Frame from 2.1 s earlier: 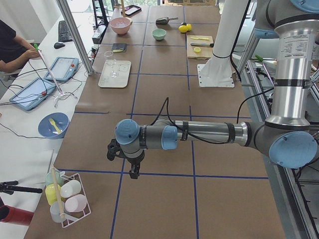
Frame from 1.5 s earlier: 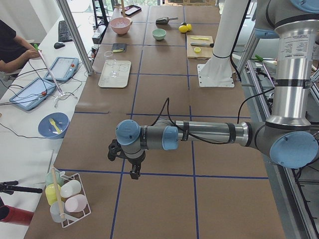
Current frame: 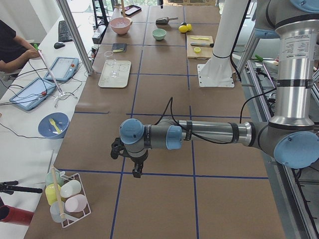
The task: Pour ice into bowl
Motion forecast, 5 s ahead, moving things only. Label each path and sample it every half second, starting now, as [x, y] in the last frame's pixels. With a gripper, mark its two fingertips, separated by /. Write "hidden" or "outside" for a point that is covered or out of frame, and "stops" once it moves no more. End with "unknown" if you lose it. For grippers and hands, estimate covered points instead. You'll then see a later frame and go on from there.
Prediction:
green bowl: [159, 34] [159, 34] [159, 34] [159, 34] [159, 34] [159, 34] [159, 34] [159, 36] [159, 41] [160, 48] [160, 64]
robot's left gripper: [140, 174]/[144, 156] [140, 174]/[144, 156] [140, 173]/[144, 155] [140, 173]/[144, 155] [140, 173]/[144, 155] [140, 172]/[144, 155] [139, 172]/[144, 155] [139, 173]/[144, 155] [139, 172]/[143, 154] [138, 169]/[143, 151] [136, 166]/[142, 149]
robot's right gripper: [162, 11]/[161, 8] [161, 16]/[159, 12] [160, 23]/[159, 20] [161, 31]/[160, 28] [160, 34]/[160, 31] [160, 35]/[161, 32] [161, 36]/[161, 33] [160, 35]/[160, 35] [160, 36]/[160, 36] [161, 49]/[161, 48] [163, 65]/[163, 65]

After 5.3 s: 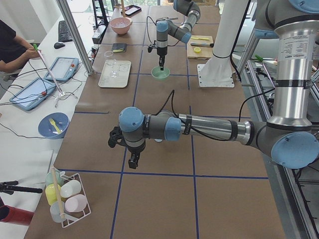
green bowl: [160, 73] [160, 76] [159, 79] stops
robot's left gripper: [136, 165]/[142, 148] [136, 165]/[141, 148] [136, 165]/[141, 148] [136, 165]/[141, 148] [136, 164]/[142, 147] [135, 154]/[142, 138] [140, 140]/[146, 126] [157, 140]/[161, 125] [159, 133]/[162, 119] [161, 137]/[162, 123] [164, 135]/[164, 122]
robot's right gripper: [162, 72]/[162, 72] [162, 76]/[162, 76] [161, 78]/[161, 78] [160, 79]/[160, 78] [159, 79]/[160, 75] [153, 64]/[156, 60] [153, 51]/[157, 48] [156, 47]/[159, 44] [157, 46]/[160, 43] stops

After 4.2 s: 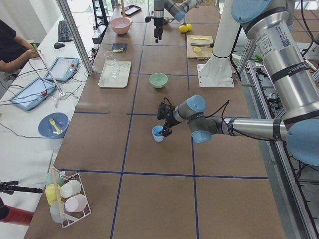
robot's left gripper: [159, 133]/[161, 120] [162, 137]/[163, 124] [164, 134]/[164, 121] [165, 134]/[166, 122] [165, 136]/[165, 124] [164, 138]/[163, 126] [163, 139]/[163, 127] [163, 140]/[162, 128] [161, 140]/[160, 129] [158, 140]/[157, 128] [155, 142]/[154, 130]

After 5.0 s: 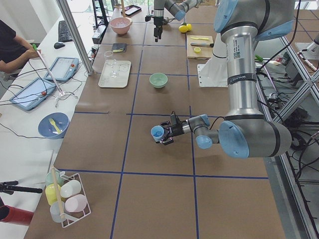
light blue cup: [158, 133] [156, 129] [154, 124] [154, 111] [154, 89] [155, 79] [155, 74] [156, 73] [157, 72] [157, 71] [157, 74]
ice cubes: [158, 133] [156, 129] [154, 125] [154, 122] hidden hidden hidden hidden hidden hidden [159, 82]
robot's left gripper: [155, 142]/[154, 130] [154, 139]/[153, 128] [150, 133]/[150, 125] [149, 121]/[151, 112] [148, 94]/[151, 87] [148, 82]/[151, 78] [151, 76]/[154, 76] [152, 71]/[155, 75] [152, 68]/[155, 75] [152, 67]/[154, 76] [152, 70]/[154, 79]
robot's right gripper: [157, 45]/[160, 42] [157, 45]/[160, 42] [157, 45]/[160, 42] [156, 44]/[159, 41] [153, 39]/[156, 37] [153, 34]/[156, 32] stops

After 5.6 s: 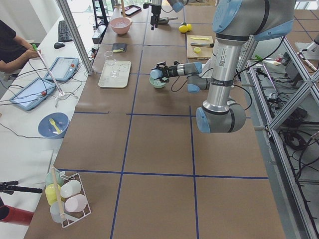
light blue cup: [157, 74] [156, 75] [156, 84] [156, 95] [157, 106] [158, 118] [158, 126] [158, 130] [158, 133] stops
robot's left gripper: [152, 70]/[154, 79] [151, 73]/[154, 79] [151, 82]/[154, 80] [151, 96]/[153, 90] [152, 114]/[154, 107] [153, 126]/[155, 118] [154, 135]/[155, 126] [154, 138]/[155, 129] [155, 141]/[156, 131] stops

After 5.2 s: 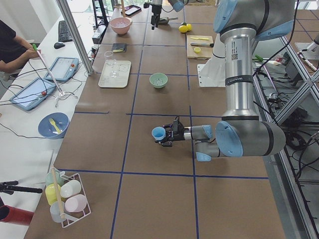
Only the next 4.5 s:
robot's left gripper: [155, 141]/[156, 132] [156, 143]/[158, 130] [159, 143]/[161, 130] [163, 144]/[167, 132] [171, 148]/[175, 136] [171, 154]/[176, 141] [163, 156]/[170, 144] [143, 154]/[151, 142] [126, 144]/[134, 131] [125, 144]/[132, 130]
robot's right gripper: [153, 33]/[157, 31] [153, 33]/[157, 31] [153, 33]/[157, 31] [153, 33]/[157, 31] [153, 33]/[157, 30] [154, 32]/[157, 30] [156, 37]/[159, 34] [160, 49]/[163, 47] [163, 63]/[166, 60] [161, 74]/[164, 69]

